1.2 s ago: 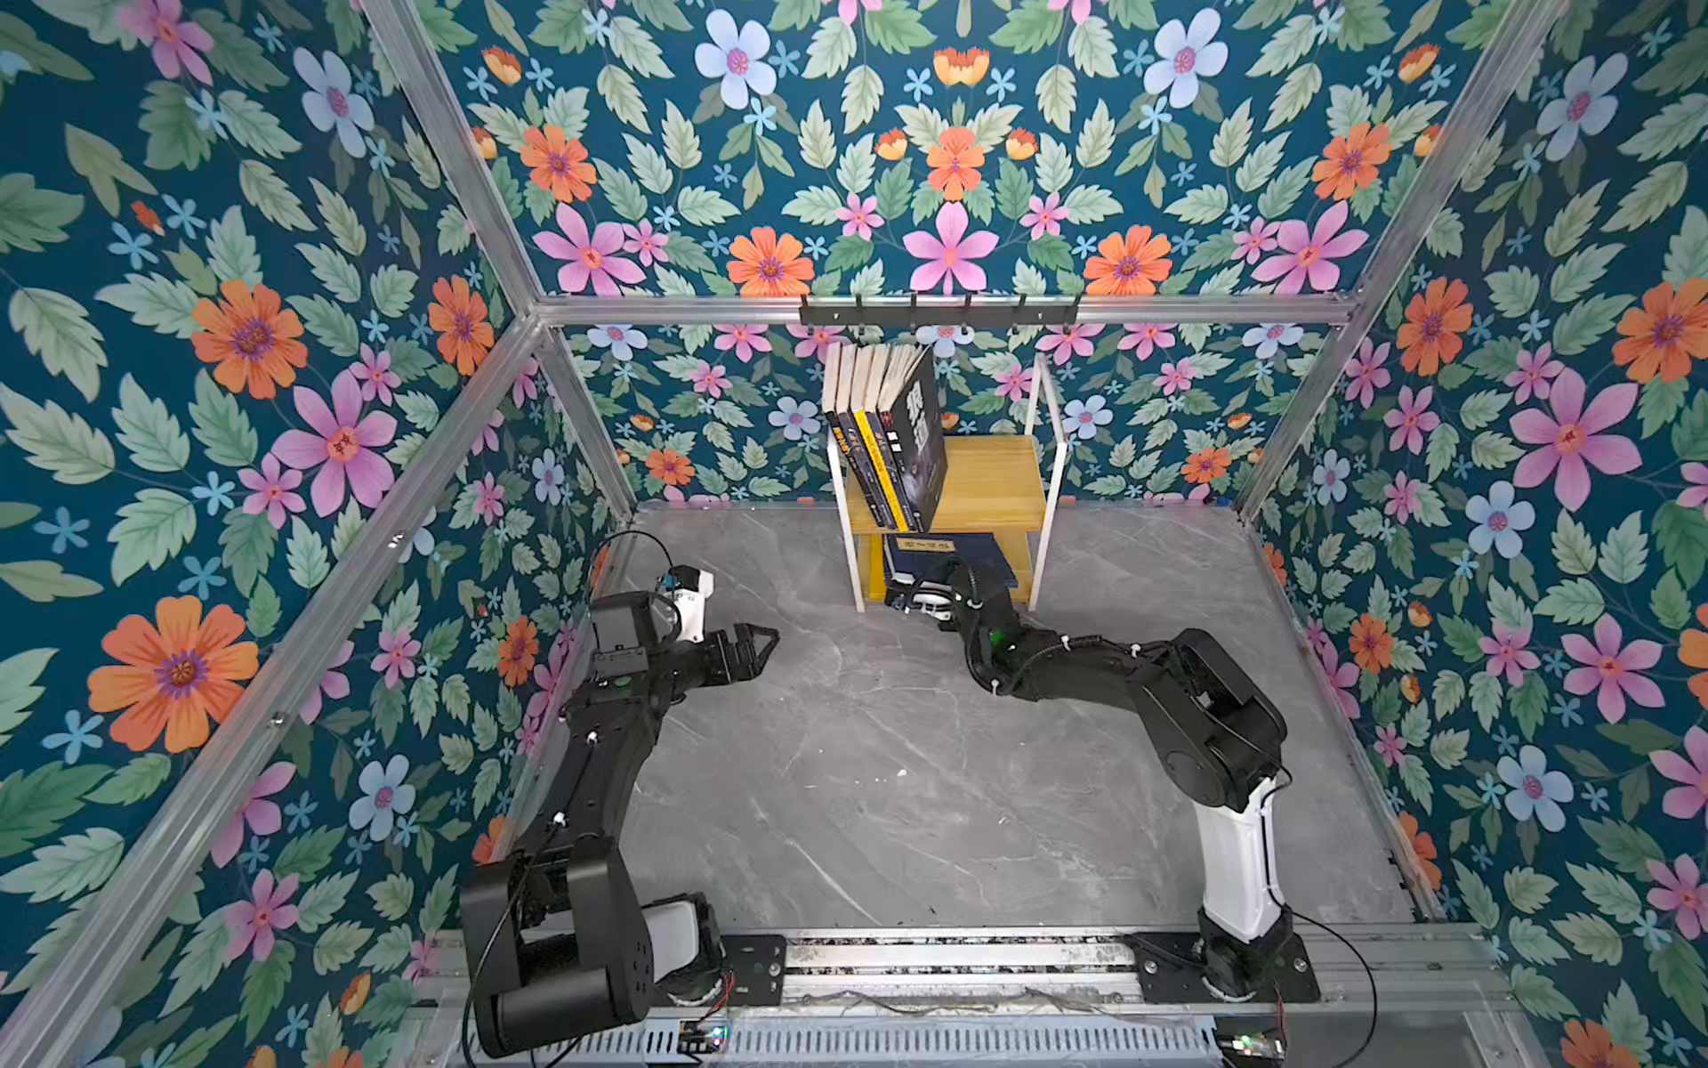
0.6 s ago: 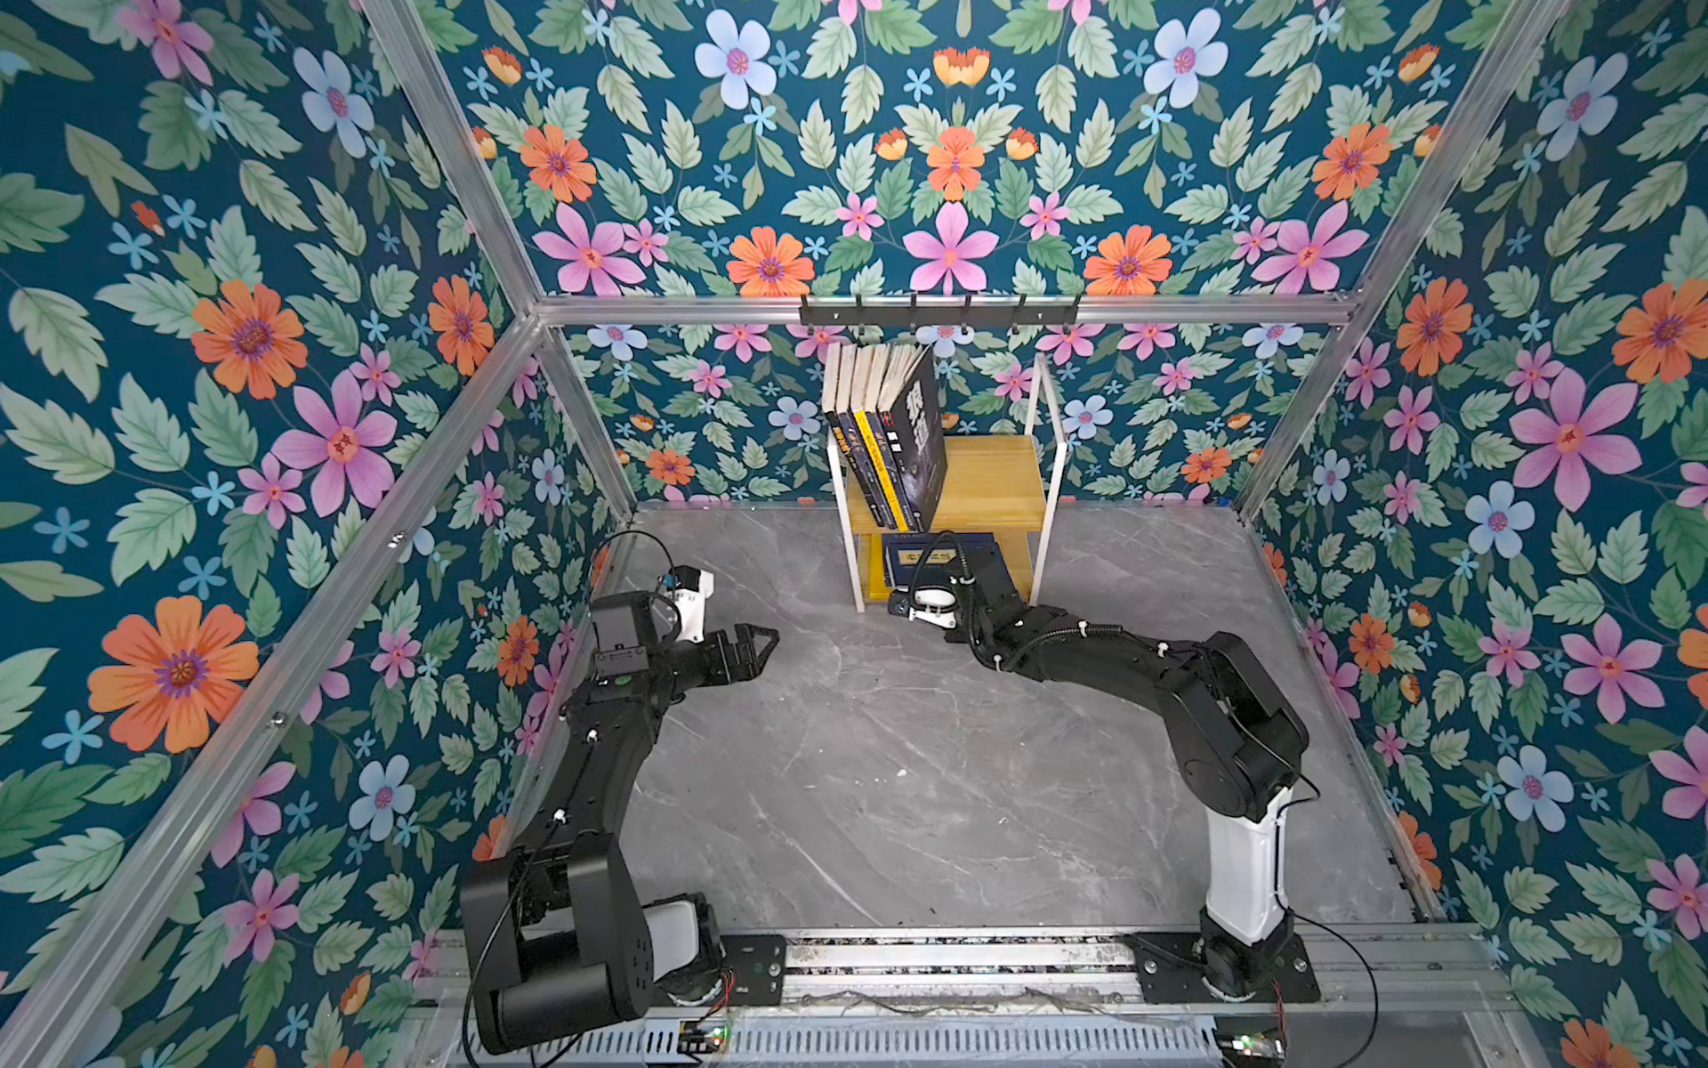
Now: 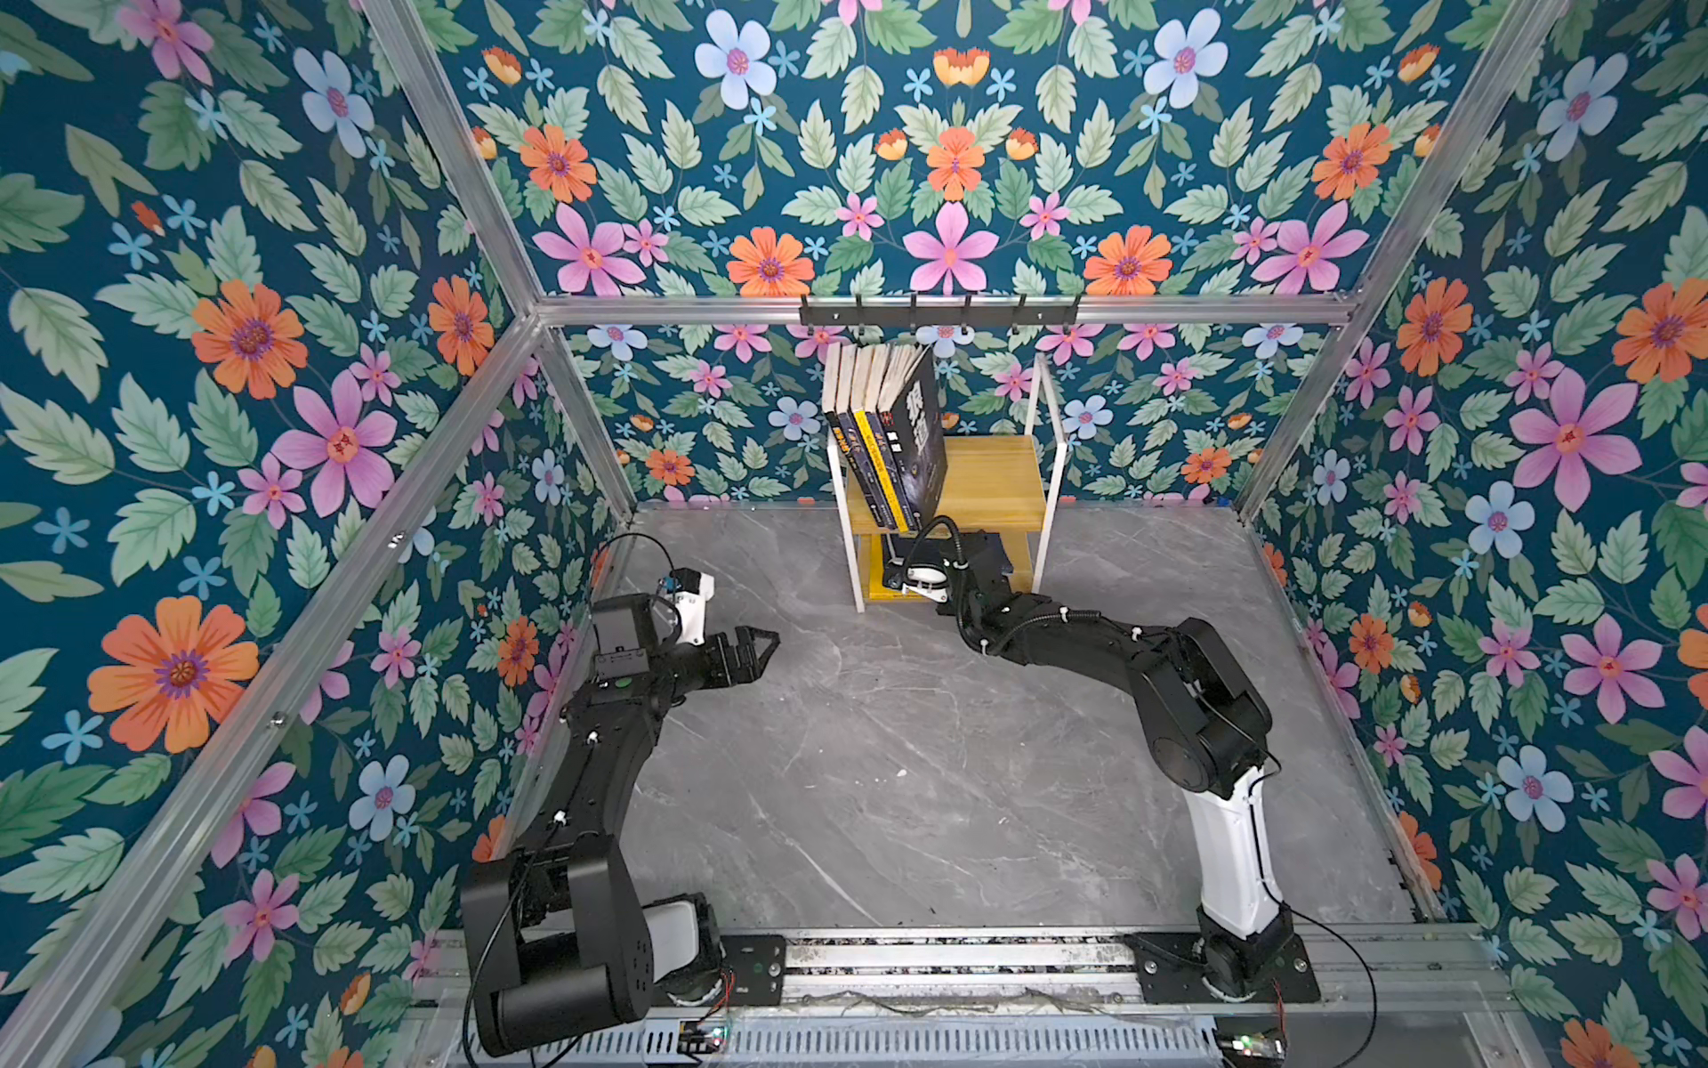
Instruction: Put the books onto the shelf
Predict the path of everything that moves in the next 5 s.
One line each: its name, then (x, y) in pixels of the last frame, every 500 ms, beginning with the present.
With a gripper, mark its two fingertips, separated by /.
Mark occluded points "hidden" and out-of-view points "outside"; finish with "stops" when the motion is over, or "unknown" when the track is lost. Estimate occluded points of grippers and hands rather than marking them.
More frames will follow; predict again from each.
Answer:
robot's right gripper: (949, 560)/(949, 556) (945, 549)/(946, 546) (941, 556)/(941, 553) (934, 574)/(938, 547) (941, 590)/(946, 557) (970, 597)/(976, 563) (964, 597)/(969, 571) (959, 580)/(962, 563) (953, 573)/(957, 559) (942, 587)/(946, 567) (933, 585)/(936, 569)

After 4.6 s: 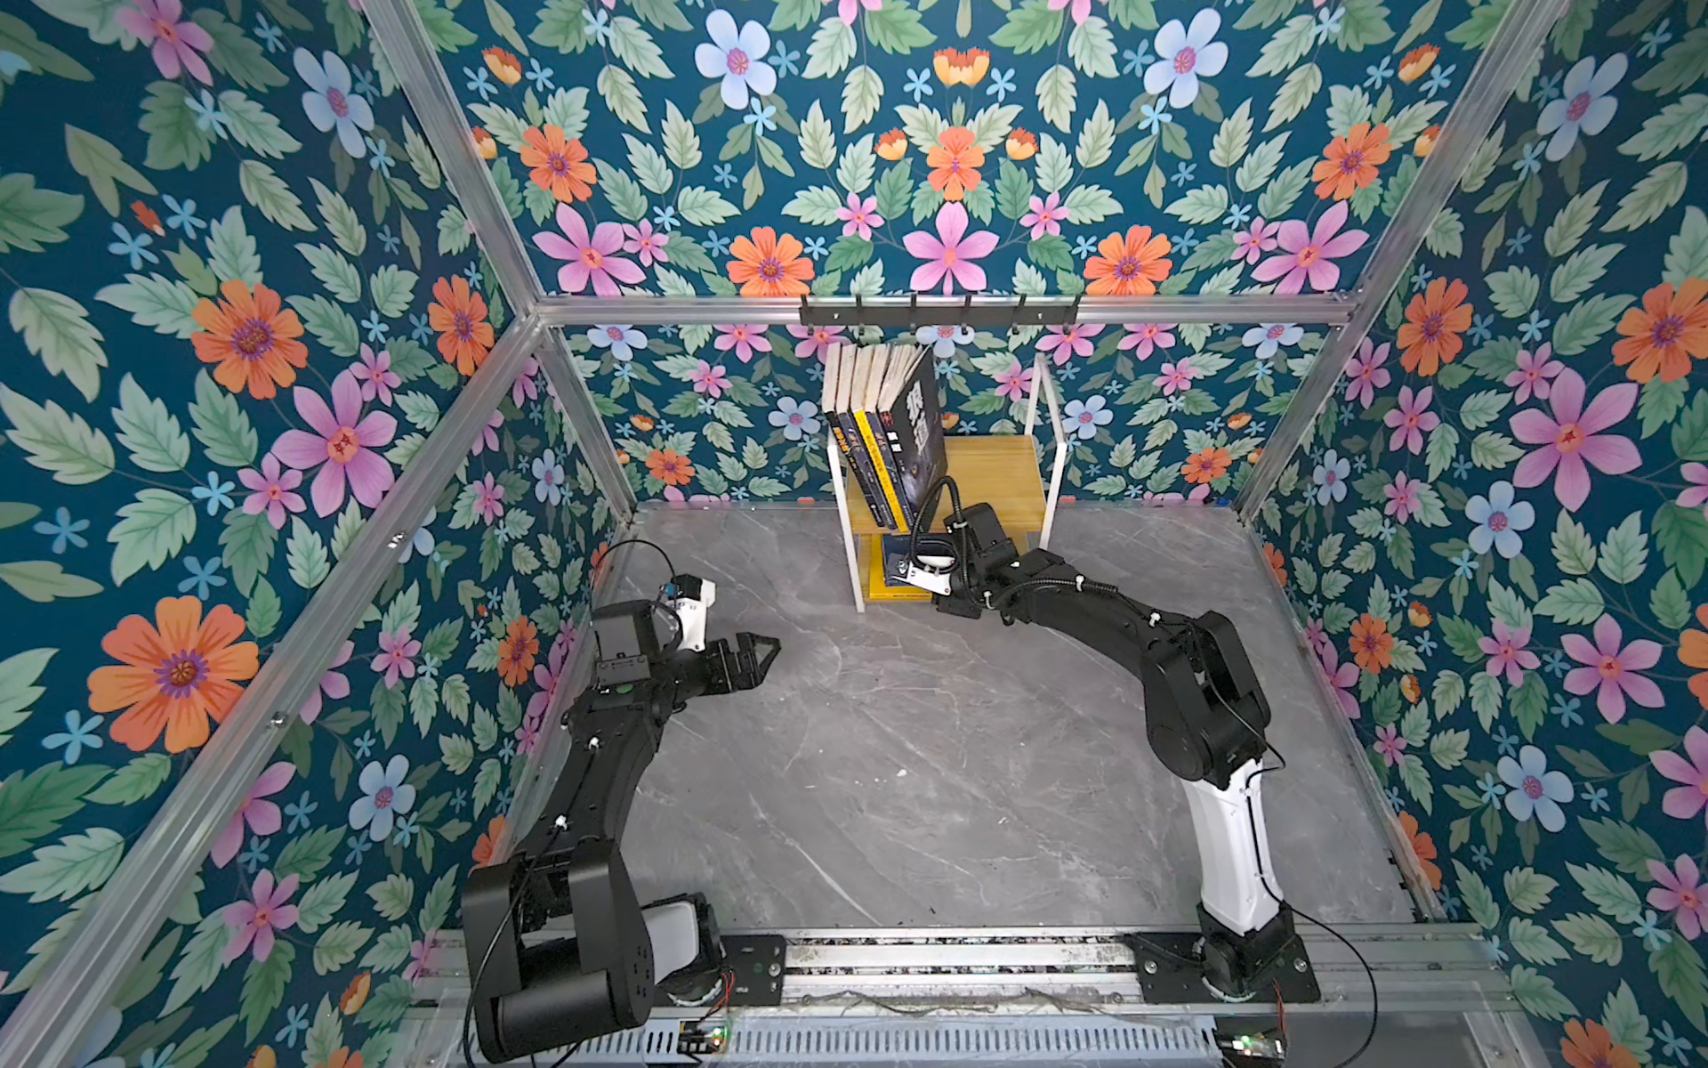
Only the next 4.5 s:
robot's left gripper: (727, 650)/(777, 644) (727, 650)/(777, 645) (728, 651)/(777, 645) (728, 651)/(777, 645) (719, 644)/(772, 641) (715, 647)/(773, 656) (719, 659)/(777, 672) (692, 650)/(756, 652) stops
robot's right gripper: (938, 589)/(943, 567) (932, 582)/(935, 567) (932, 578)/(934, 569) (931, 576)/(933, 566) (951, 610)/(960, 579) (1030, 671)/(1075, 620) (1129, 678)/(1197, 669) (1145, 680)/(1212, 683) (1143, 657)/(1206, 662) (1138, 654)/(1200, 660)

